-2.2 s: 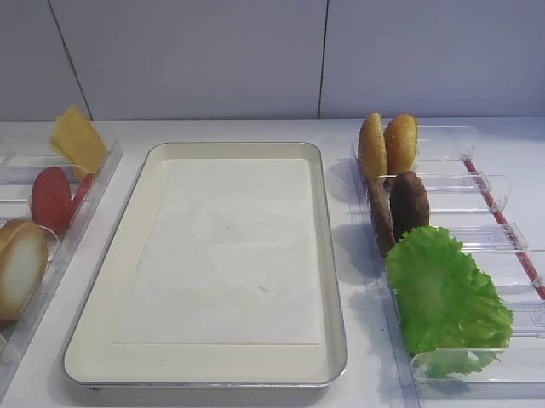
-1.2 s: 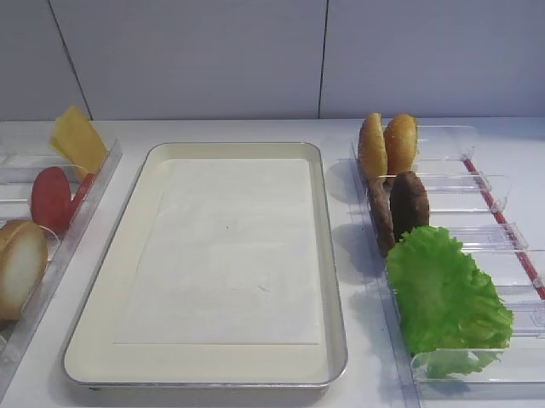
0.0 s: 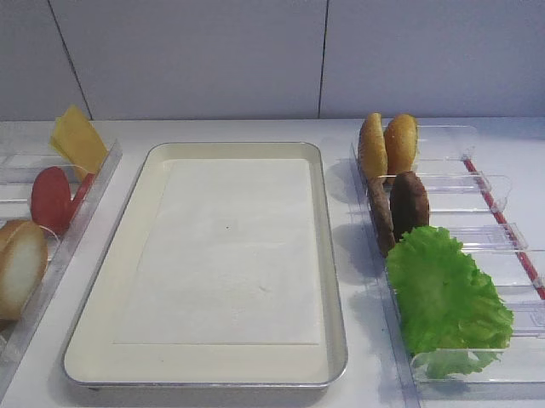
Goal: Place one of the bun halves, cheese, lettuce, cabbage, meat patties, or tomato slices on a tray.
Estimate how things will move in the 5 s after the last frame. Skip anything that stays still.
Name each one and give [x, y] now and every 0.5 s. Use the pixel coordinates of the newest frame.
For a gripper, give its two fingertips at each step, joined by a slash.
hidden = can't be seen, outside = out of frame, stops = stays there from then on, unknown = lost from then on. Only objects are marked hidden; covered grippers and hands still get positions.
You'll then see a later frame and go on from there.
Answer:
bun half with pale cut face: [20, 270] [20, 270] [20, 270] [20, 270] [20, 270] [20, 271] [20, 271] [18, 269] [35, 258] [108, 218] [183, 210]
robot's left gripper: outside outside outside outside/[5, 226] outside/[19, 224] outside/[30, 233] [2, 236]/[33, 237] [8, 238]/[23, 239] [3, 224]/[17, 224] [61, 202]/[73, 199] [195, 185]/[206, 181]

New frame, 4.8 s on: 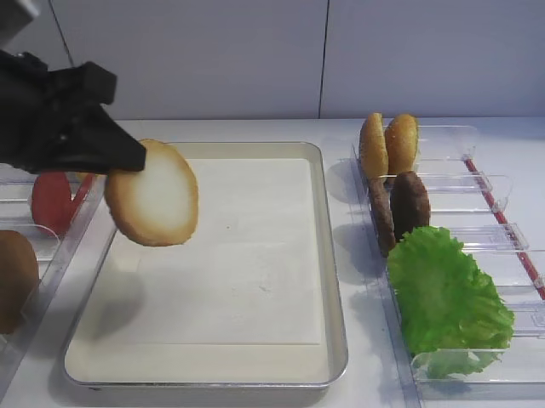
bun half with pale cut face: [152, 194] [229, 236] [239, 264] [232, 273] [226, 281] [220, 292] stops
robot's left gripper: [140, 166]/[150, 161] [219, 212]/[229, 208] [226, 242]/[235, 238] [215, 256]/[224, 253] [200, 261]/[218, 257] [187, 270]/[219, 267] [171, 243]/[203, 247] [24, 163]/[67, 178] outside outside outside

